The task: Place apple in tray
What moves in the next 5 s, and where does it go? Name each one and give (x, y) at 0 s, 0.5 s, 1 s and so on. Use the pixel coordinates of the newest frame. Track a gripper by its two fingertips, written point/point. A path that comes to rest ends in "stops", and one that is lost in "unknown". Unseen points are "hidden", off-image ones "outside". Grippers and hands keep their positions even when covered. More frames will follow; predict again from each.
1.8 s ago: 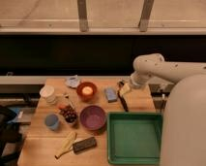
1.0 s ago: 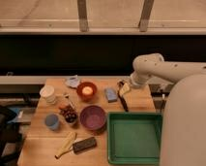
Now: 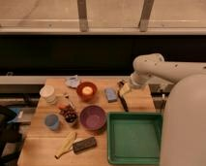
robot's right gripper: (124, 94)/(142, 89) (124, 94)/(142, 89) (117, 90)/(134, 83) (100, 83)/(116, 75) (99, 83)/(115, 75) (96, 89)/(110, 81) (87, 90)/(100, 81) (83, 91)/(95, 82) (82, 92)/(93, 82) (81, 92)/(93, 82) (80, 94)/(93, 85)

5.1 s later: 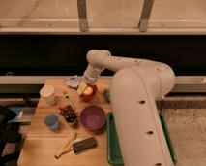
red-yellow apple: (88, 91) (88, 91) (89, 90) (88, 93) (87, 92) (87, 87) (96, 88) (111, 96) (118, 110) (123, 120) (128, 125)
robot's right gripper: (81, 94)/(93, 85) (83, 94)/(94, 86) (83, 94)/(94, 86) (84, 93)/(89, 90) (87, 91)/(88, 91) (87, 85)/(88, 84) (96, 86)/(97, 85) (113, 91)/(114, 91) (120, 106)/(121, 105) (127, 120)/(132, 120) (126, 124)/(137, 123)

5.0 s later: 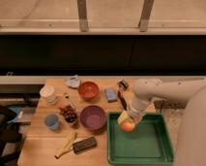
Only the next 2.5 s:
red-yellow apple: (128, 125) (130, 125) (131, 126) (130, 127) (128, 129) (127, 130)
robot's right gripper: (126, 124)/(137, 123) (125, 124)/(137, 123) (127, 124)/(136, 124) (123, 126)/(139, 124) (123, 127)/(141, 125) (123, 127)/(142, 126)

